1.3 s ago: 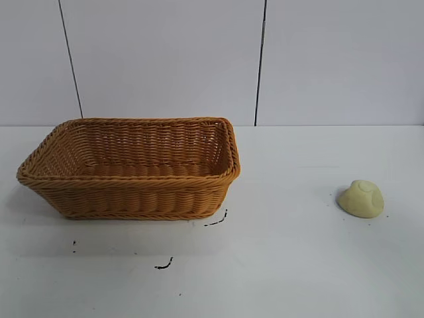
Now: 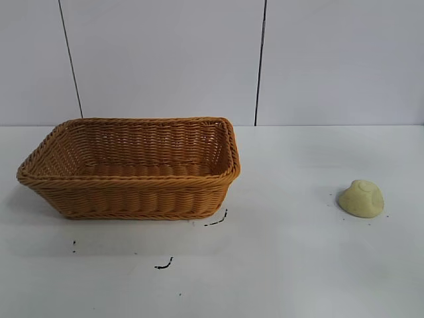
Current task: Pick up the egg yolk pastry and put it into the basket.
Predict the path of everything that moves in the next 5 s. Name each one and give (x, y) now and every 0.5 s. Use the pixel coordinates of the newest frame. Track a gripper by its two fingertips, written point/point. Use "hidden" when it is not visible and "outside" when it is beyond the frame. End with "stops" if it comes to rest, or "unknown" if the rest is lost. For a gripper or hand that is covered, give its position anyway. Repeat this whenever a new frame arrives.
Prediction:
pale yellow egg yolk pastry: (361, 199) (361, 199) (361, 199) (361, 199) (361, 199) (362, 199) (363, 196) (368, 161) (361, 92) (276, 67) (179, 106)
robot's right gripper: outside (418, 95)/outside (384, 120)/(422, 123) (350, 124)/(387, 124) (344, 163)/(378, 161) (337, 197)/(371, 196) (346, 201)/(363, 200) (350, 170)/(365, 170) (354, 90)/(369, 90) (268, 62)/(282, 62) (152, 104)/(166, 102)

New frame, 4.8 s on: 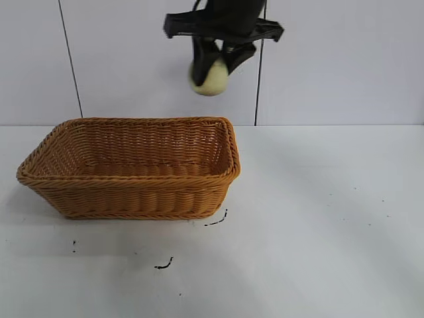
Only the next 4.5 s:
pale yellow egg yolk pastry: (209, 76) (149, 138) (151, 164) (151, 168) (151, 172) stops
robot's right gripper: (197, 80)/(210, 79) (136, 142)/(149, 139) (133, 168)/(157, 161) (126, 87)/(158, 84) (246, 68)/(274, 65) (339, 42)/(369, 42) (383, 40)/(419, 42) outside outside outside

